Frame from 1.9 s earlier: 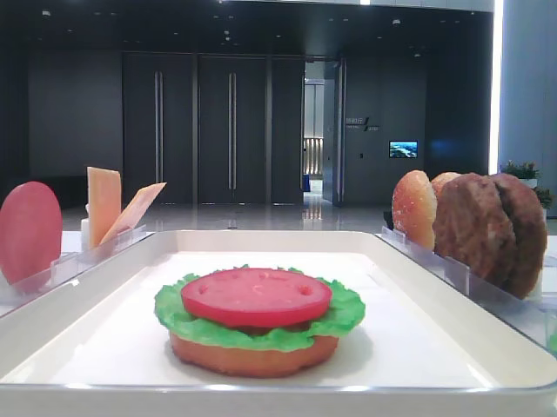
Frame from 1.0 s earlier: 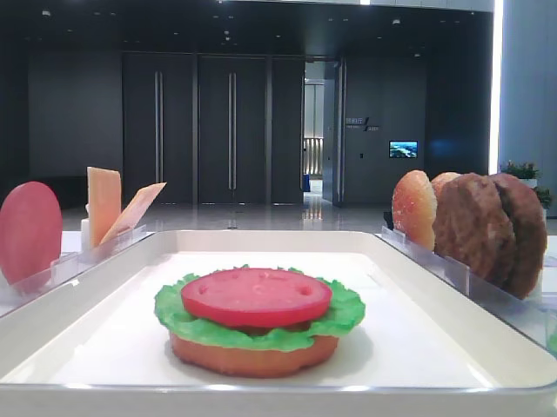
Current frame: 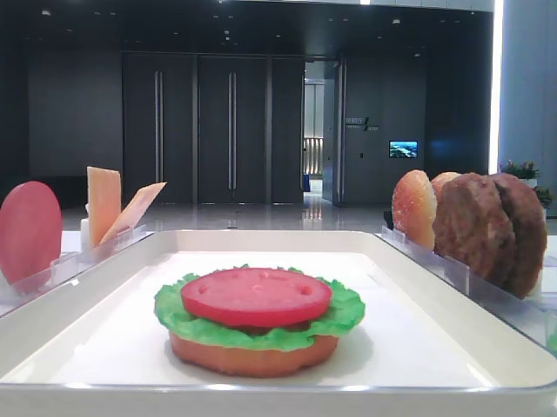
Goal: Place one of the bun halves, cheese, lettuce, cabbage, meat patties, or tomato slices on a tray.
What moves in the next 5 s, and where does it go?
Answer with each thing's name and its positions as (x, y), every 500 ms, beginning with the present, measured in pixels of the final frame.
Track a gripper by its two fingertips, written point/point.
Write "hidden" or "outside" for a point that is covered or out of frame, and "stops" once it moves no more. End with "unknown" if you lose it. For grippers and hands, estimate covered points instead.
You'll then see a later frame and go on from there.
robot's right gripper: outside outside outside (555, 29)/outside (486, 66)/(548, 77) (437, 97)/(498, 109) (392, 119)/(450, 130) (407, 125)/(462, 132) (410, 126)/(465, 132) (412, 156)/(468, 160) (417, 171)/(473, 173)

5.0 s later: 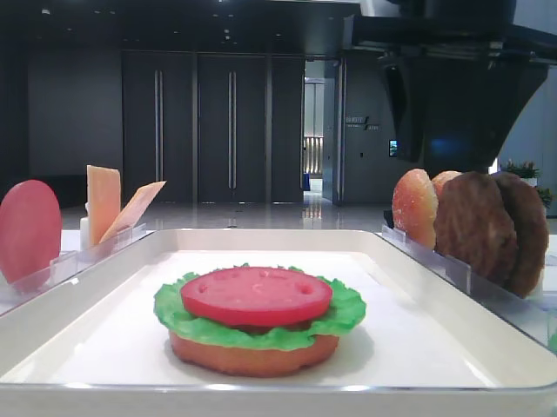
brown meat patty: (474, 230) (472, 231) (470, 232) (470, 232) (469, 233) (474, 227) (474, 180) (448, 130) (351, 111) (220, 107) (195, 120)
robot's right gripper: (417, 171)/(473, 173) (421, 182)/(477, 183) (415, 184)/(470, 186) (422, 202)/(476, 202) (446, 201)/(469, 200) (457, 201)/(475, 200) (478, 151)/(498, 149) (441, 90)/(462, 92) (344, 53)/(366, 62) (204, 21)/(225, 41) (211, 61)/(229, 82)

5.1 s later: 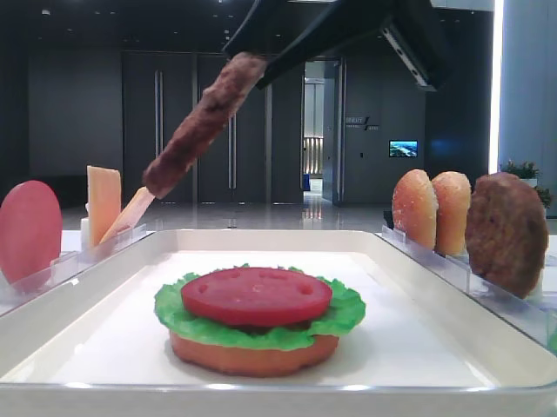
brown meat patty: (204, 124) (173, 162) (225, 179) (225, 199) (225, 220) (225, 240) (228, 244) (230, 248) (232, 252) (238, 264) (245, 277)
robot's right gripper: (221, 64)/(239, 85) (196, 100)/(213, 121) (245, 121)/(259, 140) (256, 138)/(269, 158) (250, 181)/(263, 201) (253, 183)/(266, 203) (256, 187)/(269, 206) (259, 191)/(272, 211) (261, 195)/(274, 214) (257, 193)/(295, 241) (307, 182)/(354, 224)

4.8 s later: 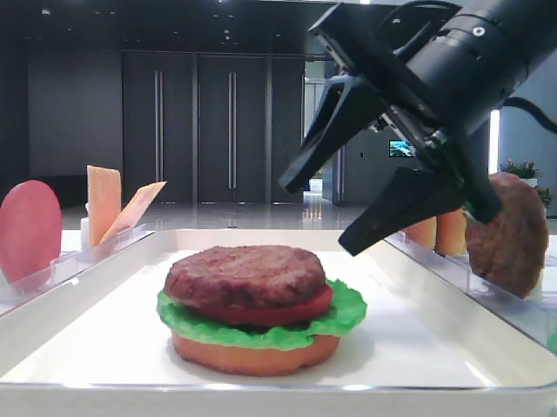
robot's right gripper: (287, 204)/(333, 250) (342, 135)/(390, 168) (435, 100)/(485, 115) outside outside outside outside outside outside outside outside

